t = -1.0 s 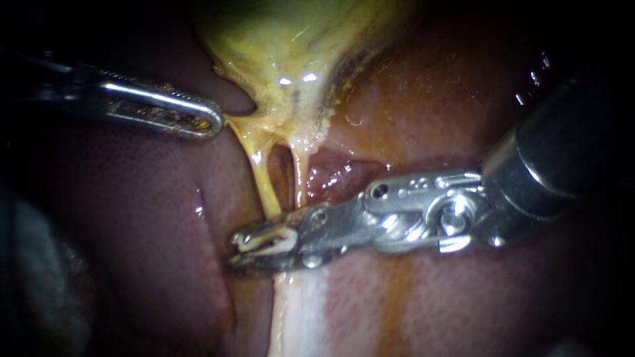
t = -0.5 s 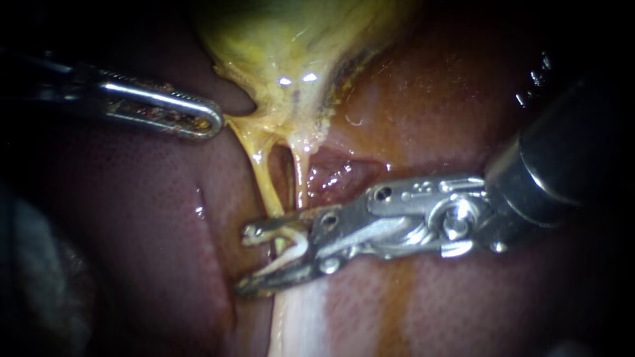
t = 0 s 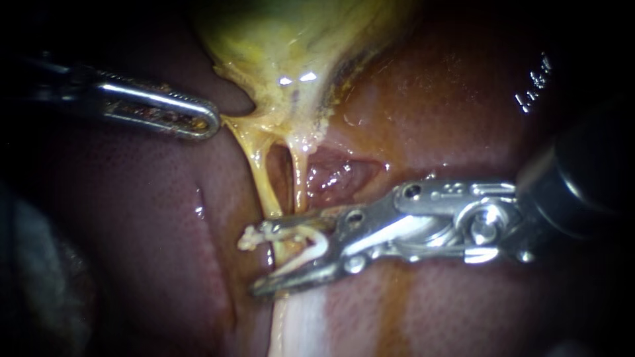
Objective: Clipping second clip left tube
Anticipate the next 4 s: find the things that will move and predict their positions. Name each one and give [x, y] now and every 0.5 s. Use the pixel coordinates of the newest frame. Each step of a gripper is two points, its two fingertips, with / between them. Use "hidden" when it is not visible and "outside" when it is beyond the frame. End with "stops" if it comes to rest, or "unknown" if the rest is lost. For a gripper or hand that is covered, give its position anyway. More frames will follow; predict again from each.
white surgical clip: [296, 248] [331, 223] [311, 221] [291, 220] [269, 230] [262, 240] [258, 245] [255, 238] [254, 232]
right gripper: [259, 229]/[252, 290] [295, 205]/[288, 265] [281, 202]/[268, 257] [265, 202]/[246, 256] [240, 209]/[225, 263] [227, 221]/[215, 276] [218, 230]/[209, 279] [214, 232]/[211, 254] [213, 228]/[213, 240]

